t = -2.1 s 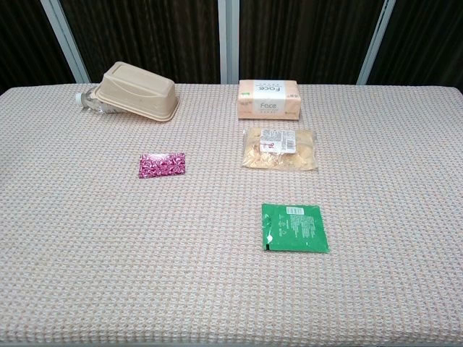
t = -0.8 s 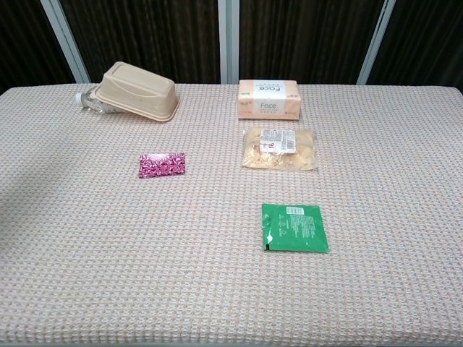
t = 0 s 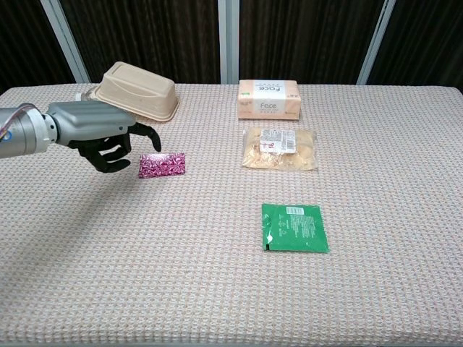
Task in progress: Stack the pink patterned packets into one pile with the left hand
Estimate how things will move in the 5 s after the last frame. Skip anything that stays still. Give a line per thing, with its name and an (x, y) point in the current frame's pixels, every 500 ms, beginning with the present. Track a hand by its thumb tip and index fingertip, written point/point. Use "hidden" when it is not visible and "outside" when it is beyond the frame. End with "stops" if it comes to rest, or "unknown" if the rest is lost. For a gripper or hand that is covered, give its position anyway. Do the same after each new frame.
pink patterned packet: (162, 165) (162, 165) (158, 165) (130, 172) (91, 182) (86, 183) stops
pink patterned packet: (162, 166) (162, 166) (160, 166) (151, 166) (139, 166) (138, 168) (138, 169) (140, 186) (142, 194) stops
grey and black robot hand: (128, 163)/(158, 150) (140, 171)/(171, 157) (139, 172)/(168, 160) (111, 177)/(142, 167) (73, 184)/(106, 176) (90, 171)/(119, 160) (107, 178)/(135, 169) (108, 194)/(138, 184) (114, 181)/(143, 168) (146, 173)/(168, 147) (154, 179)/(172, 151)

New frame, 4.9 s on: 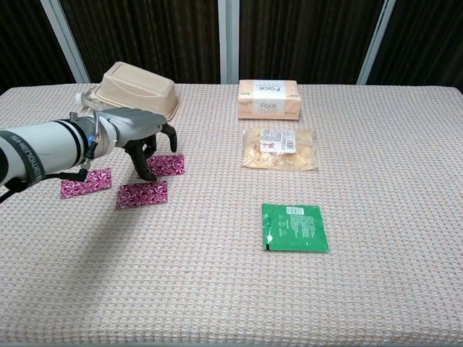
pink patterned packet: (161, 166) (161, 163) (161, 166) (161, 166) (159, 162) (138, 157) (106, 164) (84, 177) stops
grey and black robot hand: (155, 179)/(174, 151) (151, 179)/(168, 150) (149, 180)/(167, 152) (150, 180)/(165, 154) (146, 175)/(159, 151) (124, 171)/(137, 146) (92, 179)/(105, 153) (70, 192)/(82, 166) stops

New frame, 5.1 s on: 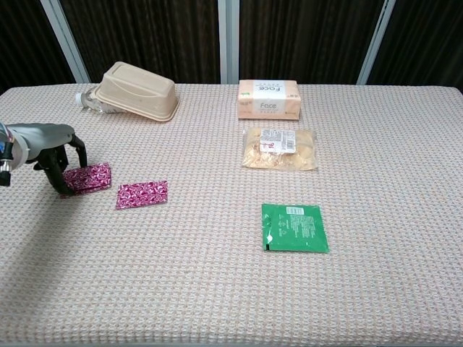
pink patterned packet: (142, 194) (142, 194) (142, 194) (142, 194) (142, 194) (142, 194) (137, 189) (106, 169) (85, 178) stops
grey and black robot hand: (73, 193)/(84, 167) (75, 196)/(85, 169) (87, 195)/(100, 165) (124, 203)/(141, 172) (129, 210)/(146, 179) (131, 211)/(145, 182) (125, 204)/(138, 176) (94, 184)/(106, 157) (72, 192)/(85, 166) stops

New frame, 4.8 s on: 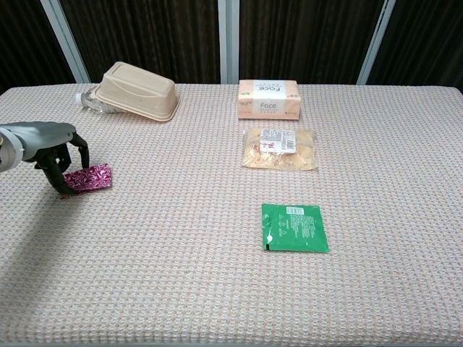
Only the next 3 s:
grey and black robot hand: (75, 192)/(86, 168) (74, 194)/(84, 169) (73, 194)/(85, 168) (74, 195)/(87, 168) (74, 198)/(89, 170) (67, 178)/(80, 149) outside

